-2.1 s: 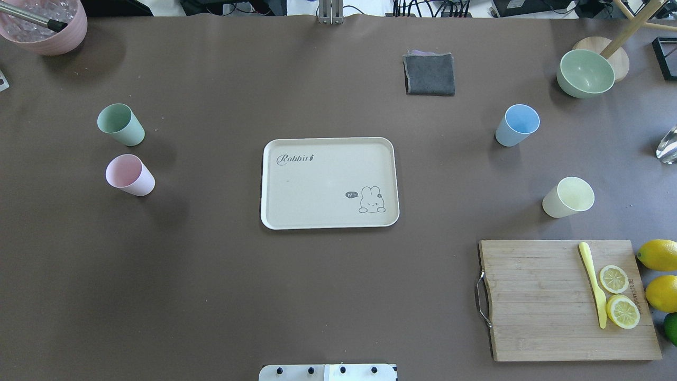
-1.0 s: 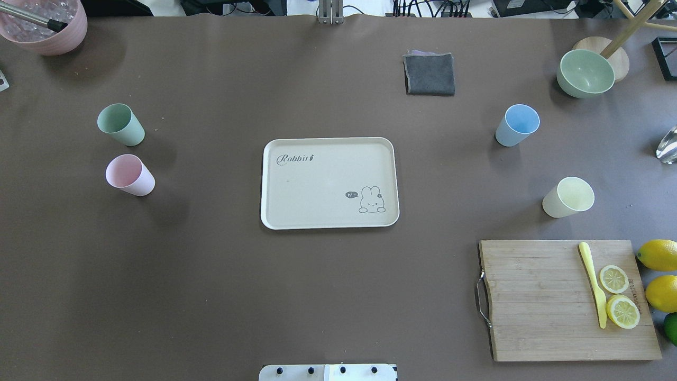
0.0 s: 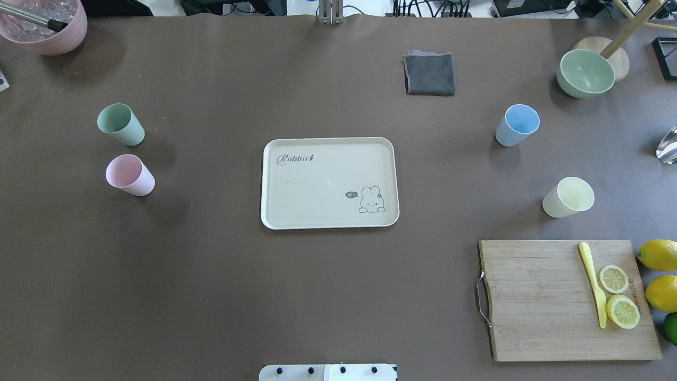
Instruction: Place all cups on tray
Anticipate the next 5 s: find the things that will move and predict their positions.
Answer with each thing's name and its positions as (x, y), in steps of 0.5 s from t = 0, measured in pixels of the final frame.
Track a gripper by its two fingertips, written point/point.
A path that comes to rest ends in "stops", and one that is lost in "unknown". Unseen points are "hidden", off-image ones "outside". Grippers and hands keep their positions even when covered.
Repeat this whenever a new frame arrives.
green cup: (122, 125) (122, 125) (122, 125) (122, 125) (122, 125) (133, 122) (175, 111) (218, 100) (265, 127) (285, 146) (285, 149)
robot's left gripper: outside outside (1, 55)/(36, 68) (66, 88)/(98, 97) (89, 106)/(109, 112) (101, 117)/(107, 119) (124, 92)/(125, 93) (186, 88)/(187, 88) (254, 126)/(254, 126) (269, 145)/(270, 145) (262, 132)/(276, 132)
robot's right gripper: outside outside (613, 90)/(656, 89) (564, 97)/(608, 98) (553, 102)/(596, 102) (552, 105)/(594, 105) (549, 106)/(591, 107) (538, 102)/(574, 102) (531, 102)/(563, 102) (526, 107)/(558, 107) (523, 118)/(555, 117)

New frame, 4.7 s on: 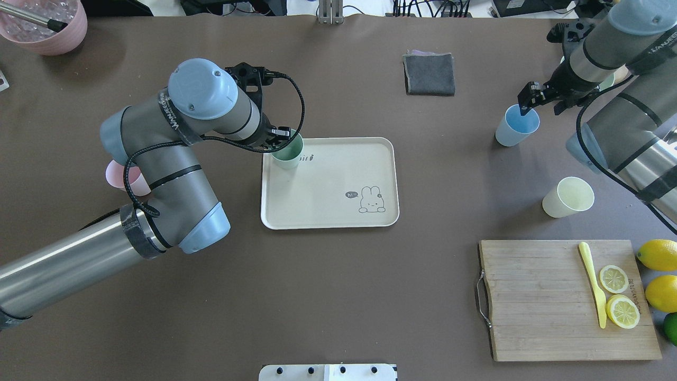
blue cup: (517, 125) (517, 125) (507, 119) (487, 115) (440, 119) (407, 127) (388, 139) (369, 151) (364, 155) stops
pink cup: (130, 175) hidden hidden (130, 175) (130, 175) (130, 175) (130, 175) (130, 175) (138, 171) (148, 167) (159, 162)
robot's left gripper: (268, 144)/(273, 144) (240, 108)/(273, 108) (191, 74)/(234, 75) (121, 69)/(164, 73) (72, 95)/(114, 103) (59, 108)/(101, 117) (64, 121)/(105, 130) (74, 141)/(113, 150) (93, 158)/(121, 164) (108, 172)/(112, 173) (127, 164)/(129, 164)
robot's right gripper: (524, 112)/(555, 111) (524, 123)/(554, 122) (528, 123)/(532, 123) (507, 111)/(508, 112) (463, 113)/(464, 113) (407, 135)/(408, 136) (376, 152)/(378, 153) (360, 145)/(386, 153) (382, 115)/(424, 127) (455, 105)/(499, 111) (499, 125)/(544, 128)

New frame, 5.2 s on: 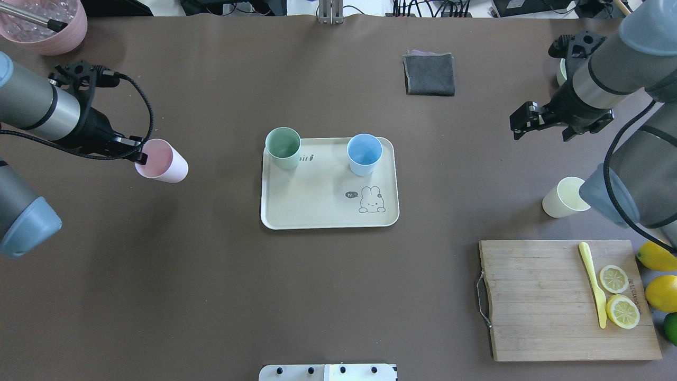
pink cup: (162, 161) (243, 182) (274, 183) (285, 189) stops
pale yellow cup: (568, 197) (568, 197) (568, 197) (568, 197) (568, 197) (567, 197) (554, 189) (490, 163) (412, 175) (375, 192) (370, 195)
robot's left gripper: (143, 161)/(145, 161) (226, 181)/(227, 181) (263, 184)/(265, 184) (266, 184)/(285, 185) (249, 167)/(291, 169) (247, 165)/(290, 167) (242, 160)/(286, 162) (190, 142)/(233, 149) (136, 128)/(178, 139) (113, 120)/(155, 133) (60, 106)/(101, 122)
robot's right gripper: (514, 135)/(559, 137) (548, 162)/(592, 162) (579, 170)/(623, 168) (596, 183)/(640, 181) (580, 187)/(619, 186) (571, 195)/(593, 195) (571, 192)/(572, 192) (509, 167)/(511, 167) (427, 177)/(428, 177) (387, 192)/(389, 193) (366, 182)/(394, 188)

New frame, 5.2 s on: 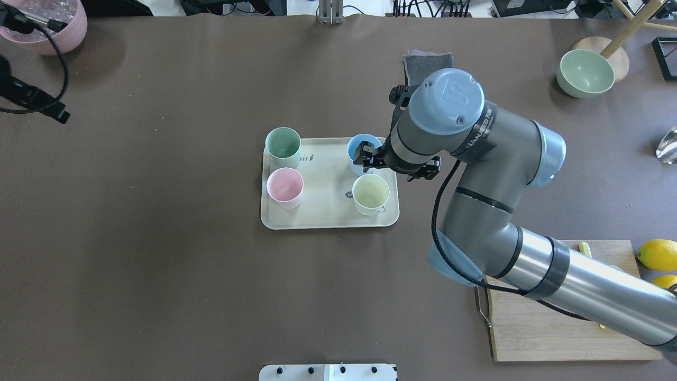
robot's left gripper: (25, 102)/(66, 119) outside outside outside outside outside outside outside stops
robot's right gripper: (368, 170)/(403, 178) (428, 124)/(470, 130) (559, 91)/(604, 86) outside outside outside outside stops

